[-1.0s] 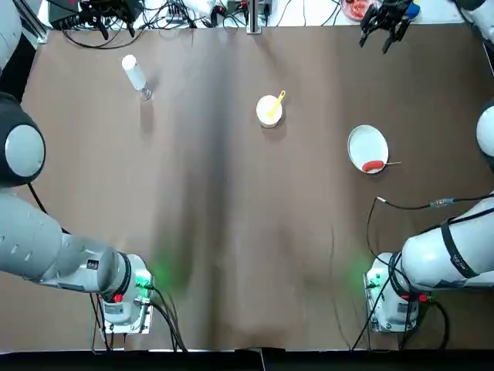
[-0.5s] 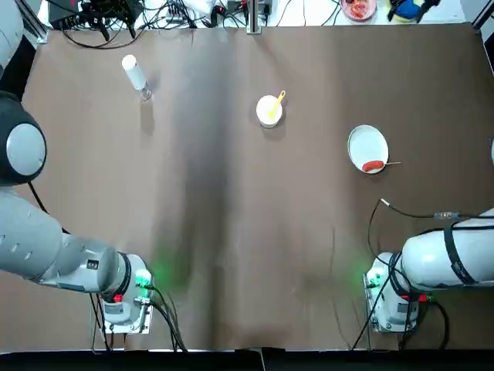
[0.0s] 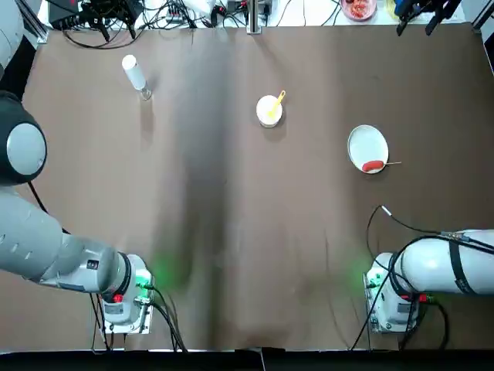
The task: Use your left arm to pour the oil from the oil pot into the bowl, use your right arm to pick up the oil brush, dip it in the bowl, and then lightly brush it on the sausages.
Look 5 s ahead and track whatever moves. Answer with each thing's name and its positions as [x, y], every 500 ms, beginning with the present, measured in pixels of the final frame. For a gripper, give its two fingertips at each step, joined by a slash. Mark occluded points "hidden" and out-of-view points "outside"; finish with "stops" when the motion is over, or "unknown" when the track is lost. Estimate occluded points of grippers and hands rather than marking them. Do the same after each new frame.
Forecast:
right gripper: [399, 36]/[428, 35] [400, 22]/[429, 21] [400, 10]/[430, 10] [399, 13]/[428, 12] [398, 15]/[427, 14] [397, 17]/[426, 17] [396, 20]/[425, 18] stops

